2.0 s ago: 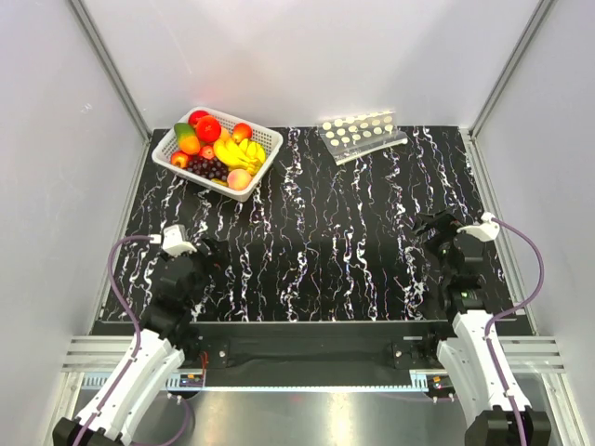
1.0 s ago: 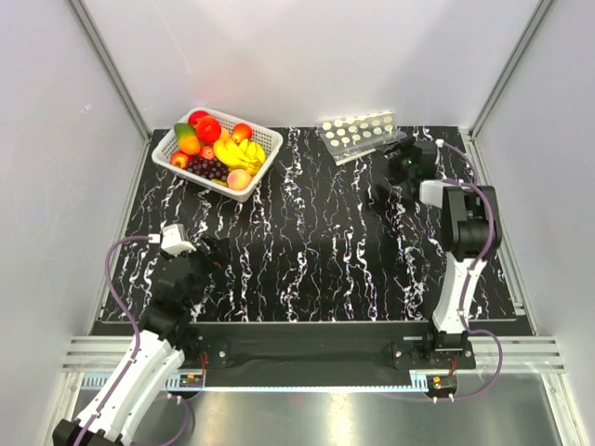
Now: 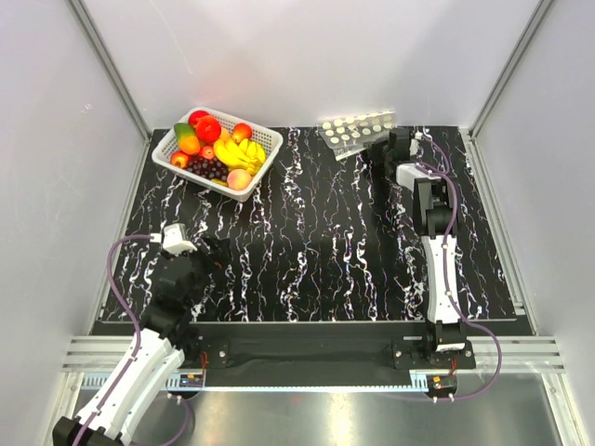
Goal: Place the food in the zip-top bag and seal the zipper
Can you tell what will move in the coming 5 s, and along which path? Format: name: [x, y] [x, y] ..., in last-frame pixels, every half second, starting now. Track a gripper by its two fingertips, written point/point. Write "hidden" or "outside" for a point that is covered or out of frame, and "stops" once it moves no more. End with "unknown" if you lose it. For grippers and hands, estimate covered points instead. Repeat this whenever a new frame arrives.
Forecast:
clear polka-dot zip-top bag: [360, 134] [338, 162] [313, 195] [310, 226] [313, 225] [315, 224] [311, 234] [306, 250] stops
robot's left gripper: [201, 248]/[228, 239] [203, 247]/[230, 240] [229, 245]/[255, 244] [273, 240]/[299, 250] [296, 253]/[319, 266] [315, 263]/[317, 264] [305, 260]/[305, 260] [314, 264]/[314, 264] stops
robot's right gripper: [365, 145]/[365, 145] [361, 163]/[361, 163] [326, 192]/[326, 192] [325, 234]/[325, 234] [326, 234]/[326, 234] [326, 233]/[326, 233] [323, 233]/[338, 240] [320, 229]/[328, 233] [326, 230]/[331, 234] [317, 223]/[322, 227] [311, 222]/[311, 222]

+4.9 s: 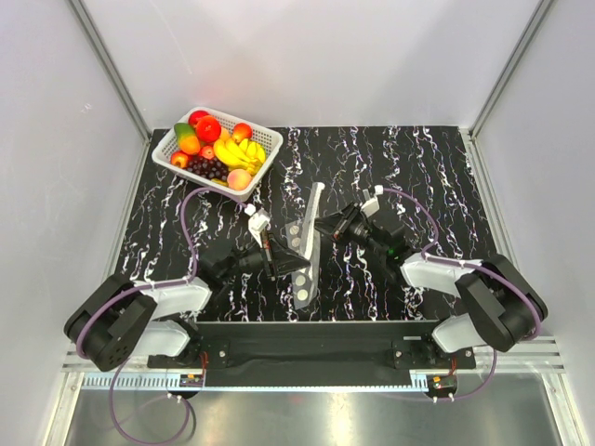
clear polka-dot zip-top bag: [304, 253] [306, 236] [310, 242] [311, 244] [311, 244] [312, 241] [320, 207] [318, 213] [316, 215] [316, 214] [326, 212]
robot's left gripper: [310, 262]/[310, 262] [293, 247]/[306, 258] [290, 215]/[311, 221] [294, 224]/[315, 228] [303, 222]/[323, 226] [318, 223]/[318, 223] [302, 191]/[302, 191] [289, 195]/[289, 195] [308, 198]/[308, 198] [310, 199]/[310, 199] [306, 197]/[306, 197]
robot's right gripper: [311, 221]/[312, 222] [319, 212]/[319, 212] [329, 219]/[329, 219] [331, 223]/[331, 223] [328, 224]/[328, 224] [329, 222]/[329, 222] [352, 198]/[352, 198] [362, 200]/[362, 200] [337, 202]/[345, 201] [337, 206]/[337, 206] [351, 199]/[351, 199]

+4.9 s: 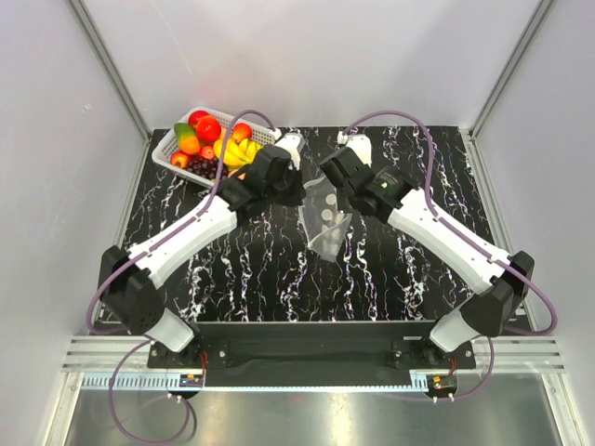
clear polka-dot zip-top bag: [325, 213] [330, 211] [372, 212] [381, 220] [359, 229] [348, 230] [355, 229] [360, 228] stops
peach: [239, 179] [239, 179] [239, 179] [239, 179] [239, 179] [239, 179] hidden hidden [239, 179] [239, 179] [236, 166]
robot's left gripper: [305, 194]/[305, 194] [303, 190]/[304, 190] [349, 189]/[349, 189] [339, 213]/[339, 213] [313, 217]/[314, 217] [294, 214]/[309, 213] [294, 207]/[311, 205] [231, 185]/[258, 176] [216, 176]/[245, 169] [224, 182]/[249, 177] [223, 174]/[242, 169]
robot's right gripper: [350, 200]/[350, 200] [351, 194]/[351, 194] [380, 184]/[380, 184] [376, 204]/[376, 204] [363, 207]/[363, 207] [356, 207]/[356, 207] [356, 204]/[356, 204] stops

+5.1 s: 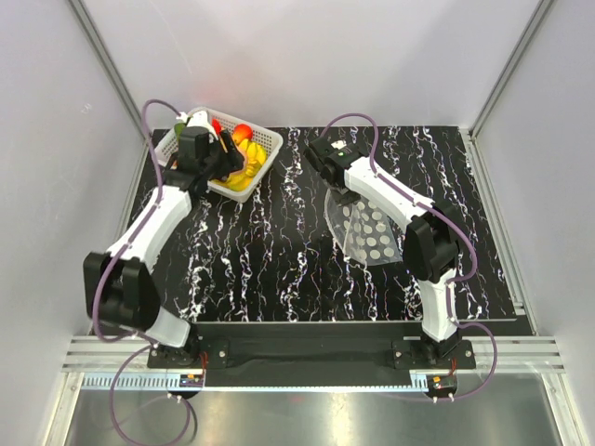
clear polka-dot zip-top bag: [361, 226] [361, 226] [364, 226] [364, 226] [364, 226] [361, 226] [356, 227] [352, 227] [349, 226] stops
peach: [235, 161] [293, 188] [320, 208] [330, 212] [334, 219] [338, 225] [343, 231] stops
robot's left gripper: [224, 164]/[243, 159] [289, 199]/[295, 191] [317, 214]/[318, 203] [324, 214]/[326, 209] [328, 221]/[331, 217] [318, 227]/[326, 221] [321, 207]/[336, 204] [313, 220]/[337, 217] [289, 200]/[315, 198] [268, 206]/[295, 204] [205, 172]/[234, 162]

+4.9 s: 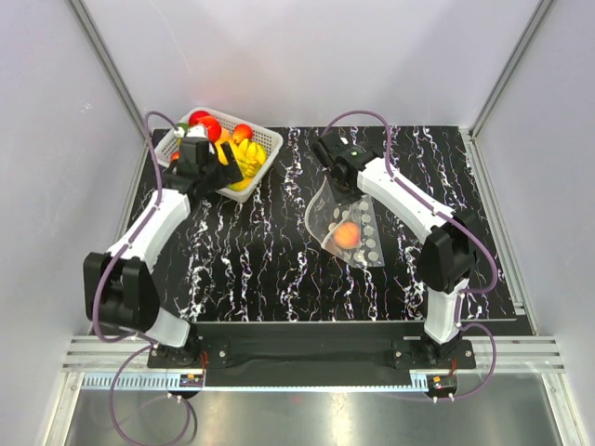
clear polka-dot zip-top bag: [347, 225] [343, 223] [342, 222] [343, 223] [343, 223] [343, 223] [343, 223] [342, 221] [340, 220] [339, 219] [336, 212]
bunch of purple grapes: hidden [207, 168] [209, 168] [212, 168] [213, 168] [213, 168] [214, 167] [211, 165] [207, 161] [217, 151] [266, 155]
robot's left gripper: [213, 184]/[241, 173] [184, 157]/[213, 151] [190, 163]/[217, 163] [203, 171]/[211, 171] [197, 134]/[206, 133] [194, 159]/[222, 158] [200, 169]/[222, 168] [207, 169]/[208, 169] [201, 153]/[201, 153] [208, 139]/[209, 139] [264, 146]/[264, 146]

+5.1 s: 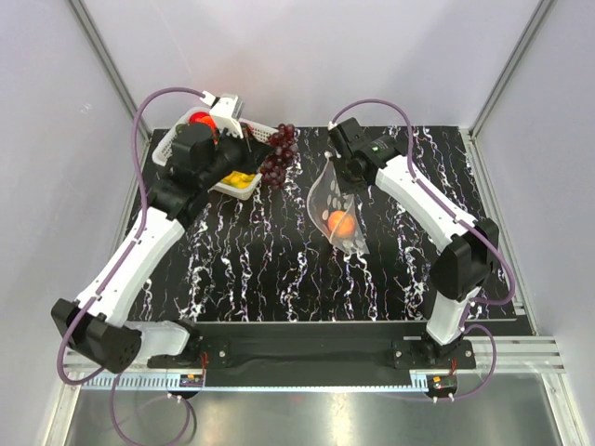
clear polka-dot zip-top bag: [336, 210] [336, 208] [336, 205] [337, 203] [338, 203] [340, 207] [340, 207] [349, 209] stops
peach: [341, 224] [340, 223] [338, 220] [339, 221] [343, 221] [343, 223] [343, 221] [357, 219] [360, 220] [357, 223] [357, 224]
bunch of purple grapes: [278, 156] [317, 159] [332, 178] [335, 188] [330, 202] [324, 204] [326, 201] [334, 209] stops
robot's left gripper: [271, 147]/[271, 147] [308, 153]/[308, 153] [332, 168]/[332, 168] [331, 182]/[331, 182] [323, 201]/[323, 201] [315, 207]/[315, 207] [324, 197]/[327, 196] [321, 199]/[345, 199] [297, 189]/[326, 193] [291, 219]/[315, 222] [308, 219]/[320, 220]

